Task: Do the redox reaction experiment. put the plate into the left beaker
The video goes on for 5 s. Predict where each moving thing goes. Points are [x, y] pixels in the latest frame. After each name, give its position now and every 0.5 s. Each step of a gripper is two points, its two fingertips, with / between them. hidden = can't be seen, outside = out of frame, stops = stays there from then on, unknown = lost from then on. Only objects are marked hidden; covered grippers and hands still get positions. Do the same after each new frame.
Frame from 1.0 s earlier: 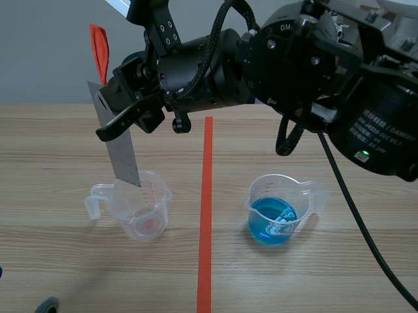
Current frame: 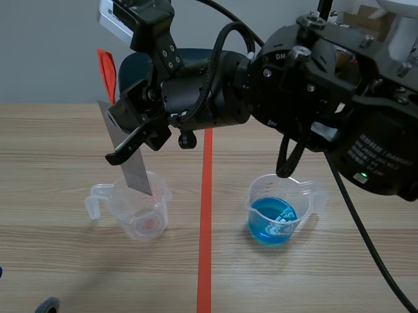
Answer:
metal plate with red ribbon: [124, 142] [138, 164] [135, 175] [134, 178] [128, 193] stops
robot's right gripper: [119, 113]/[120, 112] [139, 139]/[139, 138] [136, 144]/[136, 144] [126, 157]/[127, 156] [128, 163]/[137, 149] [121, 174]/[156, 123] stops

